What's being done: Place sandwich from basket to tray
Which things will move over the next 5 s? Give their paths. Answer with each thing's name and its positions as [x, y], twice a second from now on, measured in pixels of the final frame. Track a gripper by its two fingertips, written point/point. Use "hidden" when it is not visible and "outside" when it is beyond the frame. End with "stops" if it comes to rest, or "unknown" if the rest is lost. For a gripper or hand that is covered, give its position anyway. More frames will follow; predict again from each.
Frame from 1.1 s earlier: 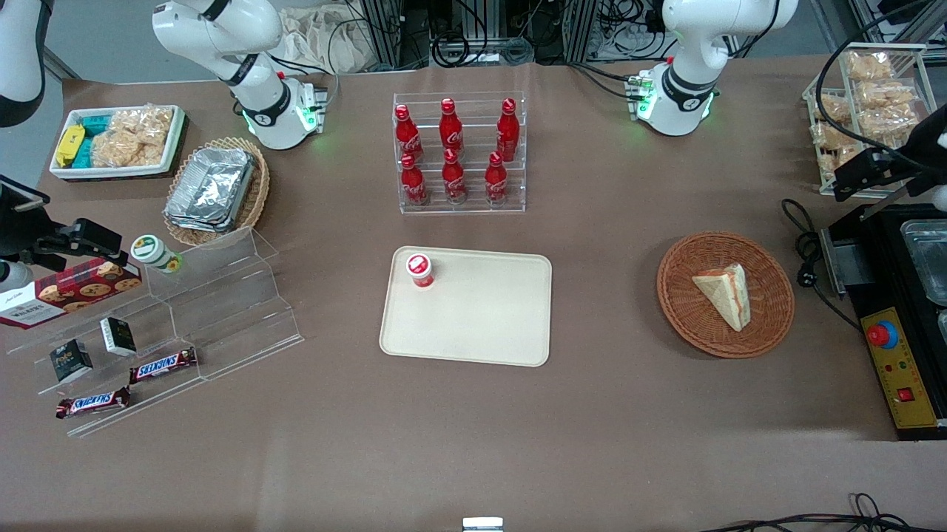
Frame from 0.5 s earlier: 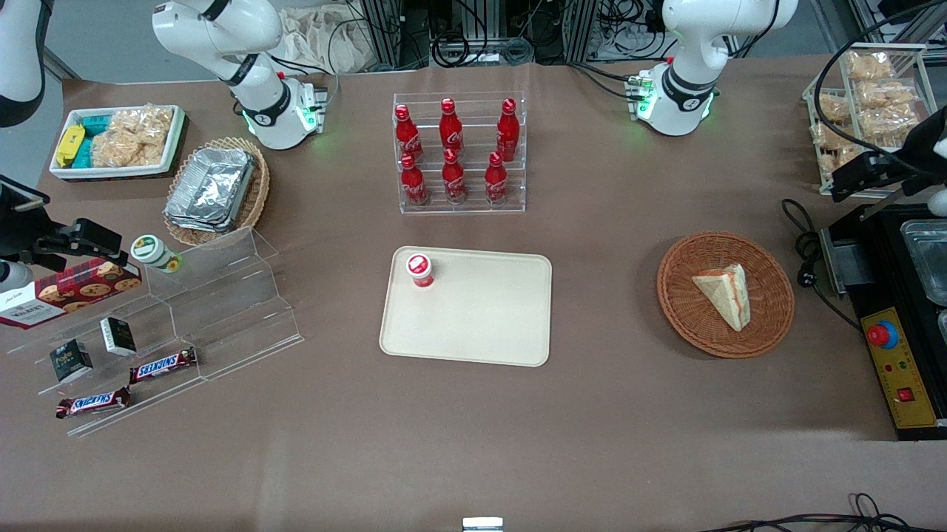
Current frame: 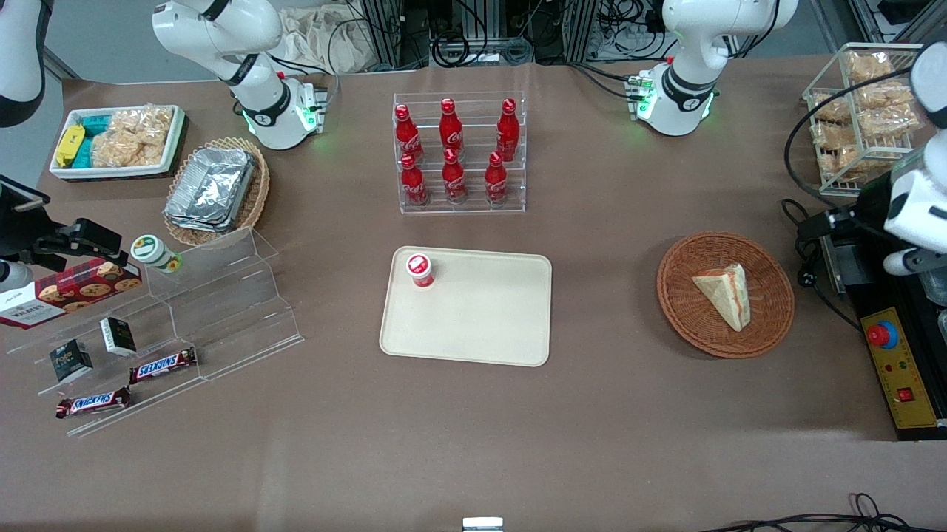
triangular sandwich: [727, 293] [727, 293] [727, 293] [727, 293] [727, 298] [749, 278] [726, 238] [633, 220] [557, 249] [528, 288] hidden
gripper: [803, 245]/[855, 231] [765, 280]/[806, 261] [730, 302]/[764, 282] [715, 304]/[745, 285] [719, 305]/[730, 297] [746, 287]/[759, 279] [720, 238]/[738, 232] [615, 201]/[634, 197] [543, 236]/[559, 234] [522, 281]/[536, 280] [520, 298]/[533, 298]

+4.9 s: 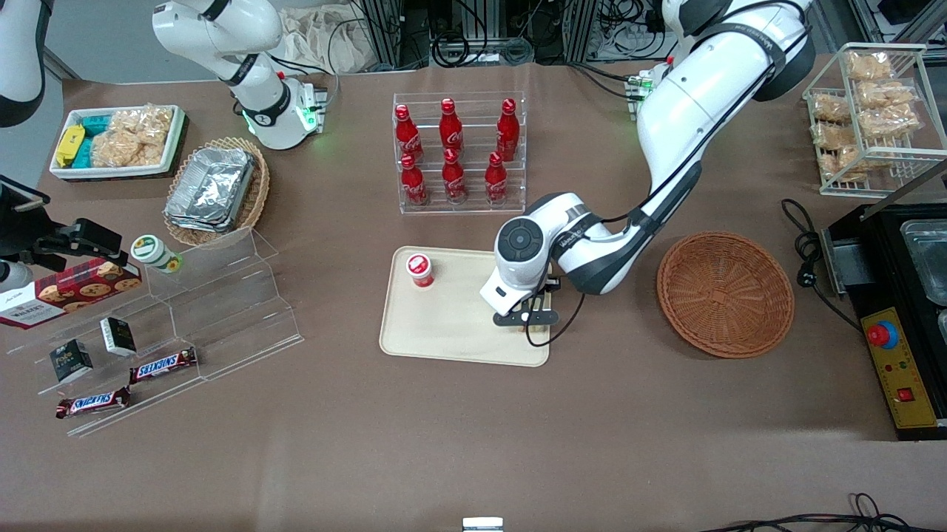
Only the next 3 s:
gripper: [520, 298]/[533, 297] [509, 308]/[539, 305] [522, 309]/[565, 292] [605, 309]/[649, 282] [691, 280]/[743, 259] [782, 246]/[840, 234] [820, 200]/[879, 191]

